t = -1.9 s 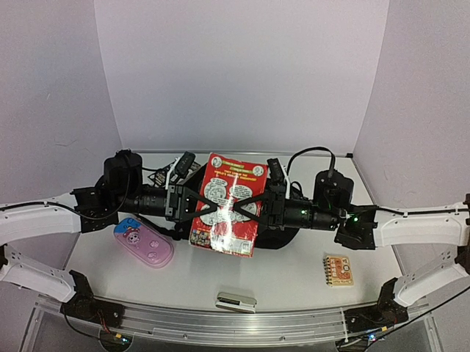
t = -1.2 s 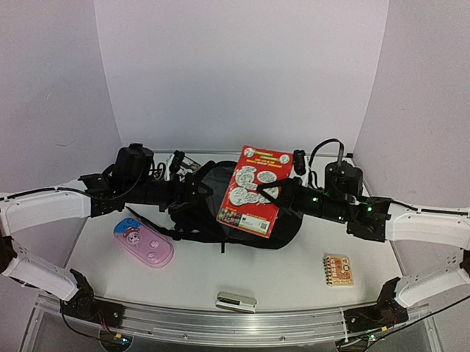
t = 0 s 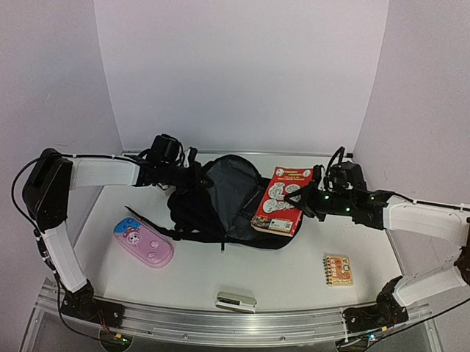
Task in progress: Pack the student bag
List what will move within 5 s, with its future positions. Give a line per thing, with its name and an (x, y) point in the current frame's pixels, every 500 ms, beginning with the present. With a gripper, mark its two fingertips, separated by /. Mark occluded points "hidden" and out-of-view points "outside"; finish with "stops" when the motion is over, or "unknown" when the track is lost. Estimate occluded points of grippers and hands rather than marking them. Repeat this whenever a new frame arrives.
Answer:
red paperback book: (283, 201) (268, 204) (256, 202) (244, 195) (232, 192) (236, 194) (239, 196) stops
left gripper: (214, 183)/(212, 185) (220, 166)/(219, 168) (222, 163)/(221, 165) (231, 164)/(230, 167) (249, 168)/(248, 170) (224, 174)/(218, 182) (199, 179)/(189, 191) (177, 171)/(163, 184) (157, 166)/(141, 180) (159, 171)/(144, 184) (161, 170)/(148, 181)
right gripper: (283, 197)/(285, 201) (270, 200)/(271, 204) (258, 198)/(259, 202) (250, 192)/(251, 196) (242, 190)/(244, 194) (255, 184)/(261, 196) (268, 177)/(278, 195) (281, 167)/(291, 184) (293, 159)/(303, 175) (295, 162)/(305, 178) (295, 165)/(305, 181)

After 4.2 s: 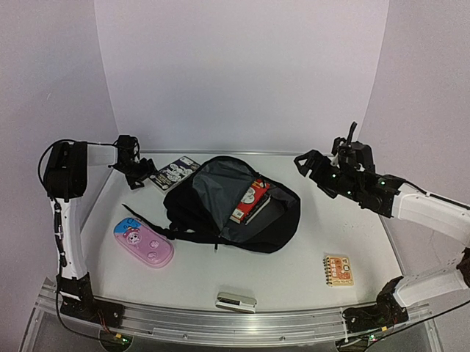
purple paperback book: (175, 174) (175, 174) (178, 173) (182, 172) (184, 172) (183, 173) (178, 177) (158, 187) (155, 188) (155, 188) (155, 194)
left gripper: (157, 172)/(142, 186) (160, 171)/(146, 183) (162, 170)/(150, 179) (164, 169)/(155, 177) (173, 169)/(160, 175) (180, 175)/(167, 178) (173, 185)/(161, 186) (160, 199)/(140, 201) (160, 178)/(134, 180) (164, 168)/(138, 170) (164, 175)/(141, 176)
right gripper: (295, 160)/(305, 176) (295, 164)/(305, 179) (295, 166)/(304, 181) (293, 167)/(303, 182) (292, 170)/(302, 184) stops

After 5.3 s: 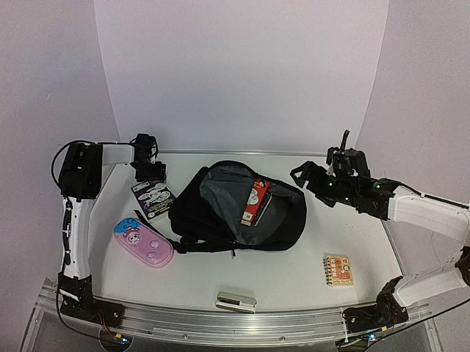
red paperback book: (245, 199) (253, 203) (258, 207) stops
purple paperback book: (154, 198) (161, 215) (167, 224) (167, 224) (167, 223) (168, 223) (165, 223) (162, 223) (162, 204) (162, 181) (163, 157)
black backpack: (237, 208) (246, 215) (252, 219) stops
pink pencil case: (143, 242) (138, 249) (137, 252) (137, 252) (137, 252) (137, 252) (135, 252) (133, 253) stops
thin dark book: (250, 202) (253, 204) hidden hidden hidden hidden hidden hidden hidden hidden (262, 207)
left gripper: (163, 180)/(142, 182) (171, 191)/(148, 194) (172, 198)/(147, 206) (161, 207)/(140, 219) (159, 211)/(143, 221) (158, 214)/(145, 223) (156, 214)/(144, 223) (153, 213)/(142, 223) (153, 199)/(142, 211) (153, 181)/(143, 195) (153, 164)/(143, 180)
right gripper: (290, 173)/(301, 187) (259, 182)/(268, 196) (204, 203)/(212, 216) (178, 222)/(187, 233) (176, 222)/(185, 232) (174, 222)/(183, 231) (174, 222)/(181, 230) (173, 221)/(179, 228) (173, 203)/(178, 209) (173, 181)/(177, 186) (174, 159)/(176, 163)

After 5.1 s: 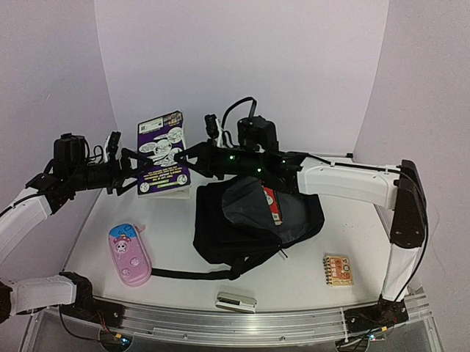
red paperback book: (260, 205) (260, 205) (260, 205) (260, 205) (260, 205) (260, 205) (260, 205) (256, 203) (251, 200) (245, 197) (245, 197)
purple paperback book: (163, 154) (164, 163) (164, 167) (166, 165) (210, 158) (280, 139) (295, 148) (294, 159) (292, 170) (289, 180) (287, 188)
black backpack: (255, 219) (255, 219) (255, 219) (255, 219) (255, 219) (255, 219) (255, 219) (250, 216) (244, 212) (237, 208) (237, 207)
thin dark book: (262, 207) (262, 207) (262, 207) (262, 207) (262, 207) (262, 207) (262, 207) (259, 205) (254, 202) (250, 199) (250, 199)
left gripper: (154, 161)/(143, 178) (155, 161)/(150, 167) (154, 164)/(151, 167) (151, 161)/(149, 167) (165, 183)/(156, 198) (192, 228)/(179, 243) (206, 242)/(202, 251) (209, 230)/(206, 234) (211, 214)/(208, 217) (212, 198)/(210, 200) (213, 192)/(211, 194)
right gripper: (174, 156)/(175, 160) (177, 166)/(178, 169) (171, 167)/(173, 170) (171, 171)/(172, 174) (211, 164)/(213, 168) (278, 144)/(282, 148) (292, 153)/(295, 157) (292, 164)/(295, 168) (290, 174)/(293, 177) (289, 183)/(292, 187) (288, 189)/(291, 193)

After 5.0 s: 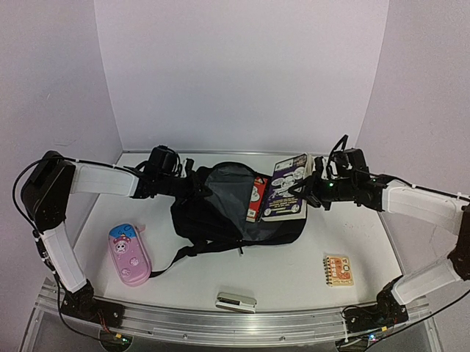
red paperback book: (245, 197) (242, 197) (240, 197) (237, 197) (235, 197) hidden (231, 196) (228, 195) stops
purple paperback book: (287, 188) (275, 193) (263, 197) (247, 194) (242, 197) (242, 199) (230, 196) (222, 194) stops
black backpack: (237, 207) (236, 204) (236, 203) (234, 203) (232, 203) (232, 203) (228, 203) (224, 202) stops
thin dark book: (250, 199) hidden hidden (243, 200) (241, 200) hidden (238, 200) stops
left gripper: (213, 192)/(211, 194) (221, 172)/(220, 175) (225, 168)/(223, 171) (225, 168)/(225, 171) (225, 169)/(225, 172) (224, 171)/(223, 173) (224, 171)/(223, 173) (214, 174)/(213, 177) (196, 181)/(190, 188) (173, 193)/(157, 208) (136, 215)/(116, 237)
right gripper: (288, 189)/(291, 193) (278, 194)/(281, 197) (266, 196)/(269, 199) (248, 192)/(251, 196) (245, 195)/(250, 199) (249, 199)/(255, 204) (241, 197)/(246, 202) (236, 189)/(243, 197) (249, 175)/(260, 186) (259, 178)/(270, 189) (231, 206)/(243, 217)

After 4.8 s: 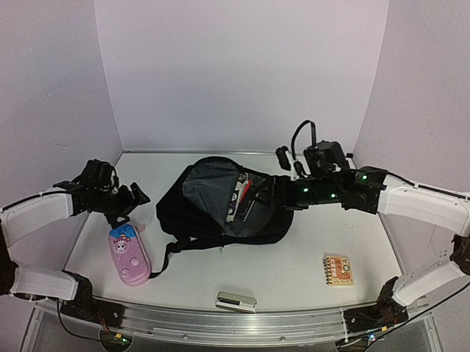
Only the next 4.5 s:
pink pencil case: (130, 254) (130, 254) (140, 249) (150, 246) (158, 244) (158, 242) (156, 245) (152, 229) (145, 213) (131, 186)
left gripper: (150, 200)/(130, 219) (120, 232)/(100, 257) (131, 238)/(120, 251) (142, 236)/(131, 248) (149, 234)/(139, 245) (150, 232)/(139, 243) (148, 224)/(134, 240) (146, 217)/(136, 231) (138, 208)/(135, 213) (126, 180)/(123, 184)
right gripper: (252, 192)/(261, 202) (207, 222)/(222, 235) (176, 239)/(193, 247) (165, 240)/(177, 247) (159, 242)/(167, 248) (161, 240)/(167, 247) (162, 243)/(166, 248) (161, 228)/(164, 232) (161, 213)/(166, 221) (163, 189)/(173, 205)

